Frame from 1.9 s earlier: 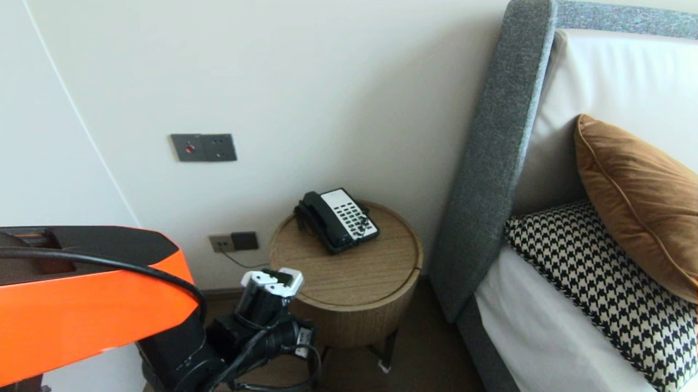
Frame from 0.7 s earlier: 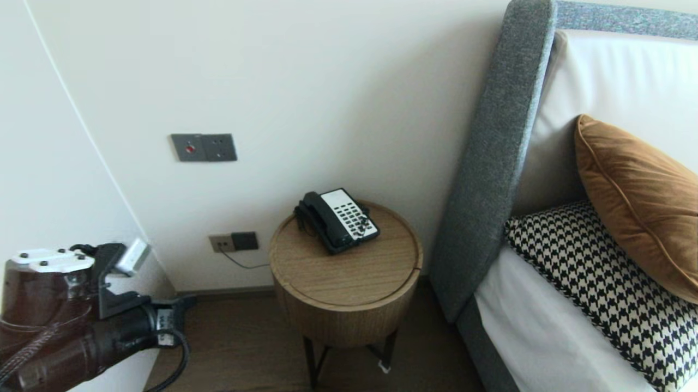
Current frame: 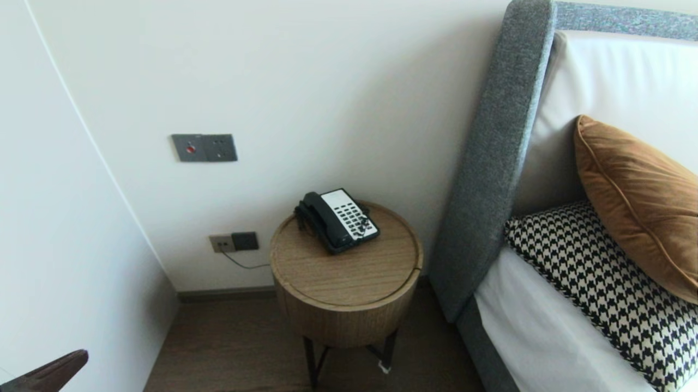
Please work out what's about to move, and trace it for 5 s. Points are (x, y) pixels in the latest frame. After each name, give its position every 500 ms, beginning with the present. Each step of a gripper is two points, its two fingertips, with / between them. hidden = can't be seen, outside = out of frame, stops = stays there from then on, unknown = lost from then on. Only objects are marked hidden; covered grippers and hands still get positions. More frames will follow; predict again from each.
robot's left gripper: (95, 352)/(96, 352) outside outside outside outside outside outside stops

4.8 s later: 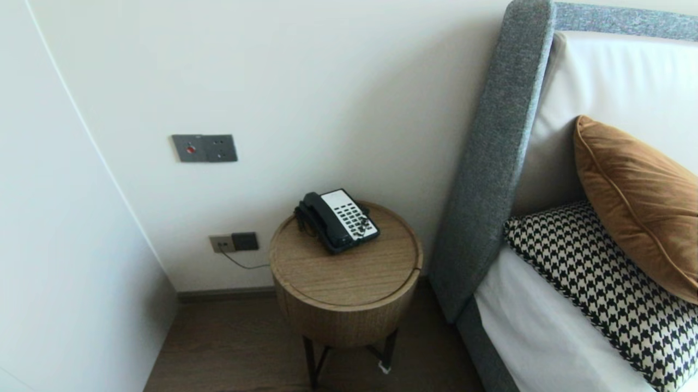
robot's right gripper: outside outside outside outside outside outside (596, 265)/(598, 265) (443, 252)/(445, 252) (403, 277)/(404, 277) (396, 289)/(397, 289) (392, 294)/(393, 293)

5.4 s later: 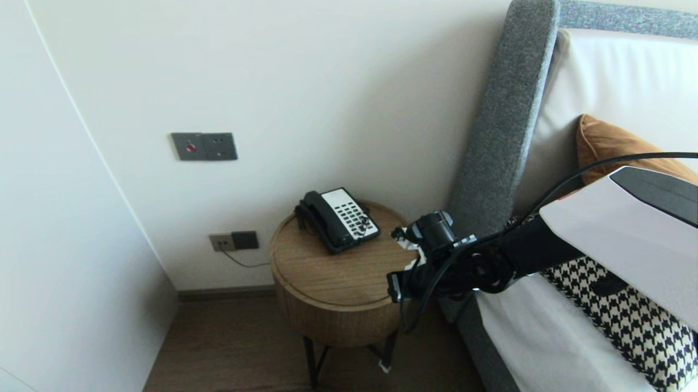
wooden drawer with curved front: (348, 292) (348, 292) (348, 292) (348, 292) (348, 292) (348, 292) (348, 292) (349, 299) (351, 306) (354, 318) (357, 333)
black remote control: hidden hidden hidden hidden hidden hidden hidden hidden hidden (356, 315) (358, 331)
robot's right gripper: (388, 295)/(390, 295) (387, 298)/(388, 297) (388, 303)/(389, 303) (395, 317)/(396, 316) (391, 293)/(392, 293) (381, 286)/(383, 286) (384, 297)/(385, 296) (387, 304)/(388, 303) (392, 313)/(393, 313) (400, 328)/(401, 328) (407, 347)/(408, 346)

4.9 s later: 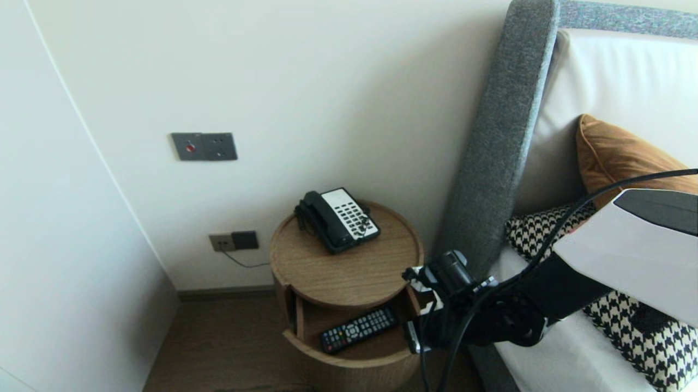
wooden drawer with curved front: (357, 331) (361, 344) (364, 354) stops
black remote control: (358, 329) (362, 345) (365, 357) stops
robot's right gripper: (406, 344)/(407, 343) (411, 361)/(412, 360) (422, 379)/(424, 378) (427, 378)/(428, 378) (419, 326)/(421, 326) (420, 326)/(421, 326) (410, 337)/(422, 332) (402, 344)/(424, 320) (395, 346)/(415, 313) (390, 353)/(411, 313) (394, 362)/(409, 315)

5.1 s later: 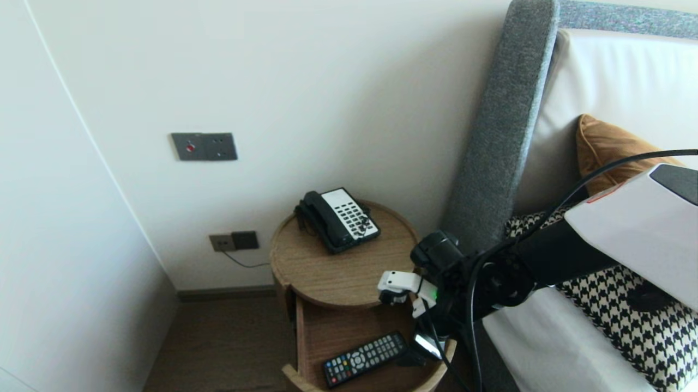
robot's right gripper: (396, 368)/(409, 319) (395, 380)/(402, 328) (392, 373)/(397, 325) (393, 381)/(396, 332) (385, 376)/(389, 328) (380, 378)/(383, 329) (375, 384)/(378, 335) (372, 382)/(375, 334) (371, 388)/(373, 338) (369, 383)/(371, 334) (364, 377)/(368, 329)

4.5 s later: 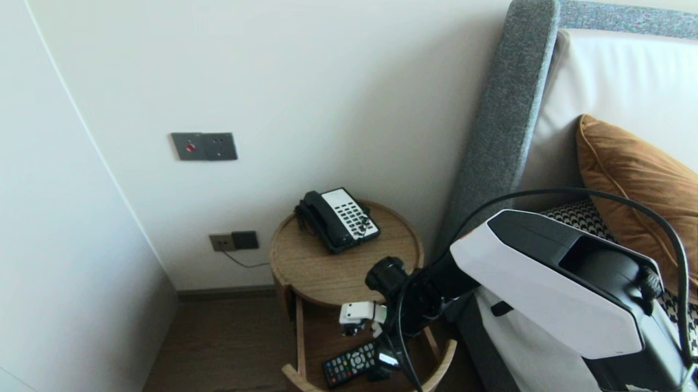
black remote control: (365, 359) (365, 359) (365, 359) (365, 357) (366, 356) (369, 353) (372, 350) (375, 346) (376, 342) (375, 331) (366, 308)
robot's right gripper: (369, 383)/(371, 334) (364, 377)/(368, 328) (363, 378)/(367, 330) (364, 379)/(368, 332) (365, 379)/(368, 334) (368, 368)/(369, 344) (371, 368)/(372, 345) (372, 365)/(373, 340) (373, 360)/(374, 334) (375, 353)/(375, 325) (365, 329)/(366, 302)

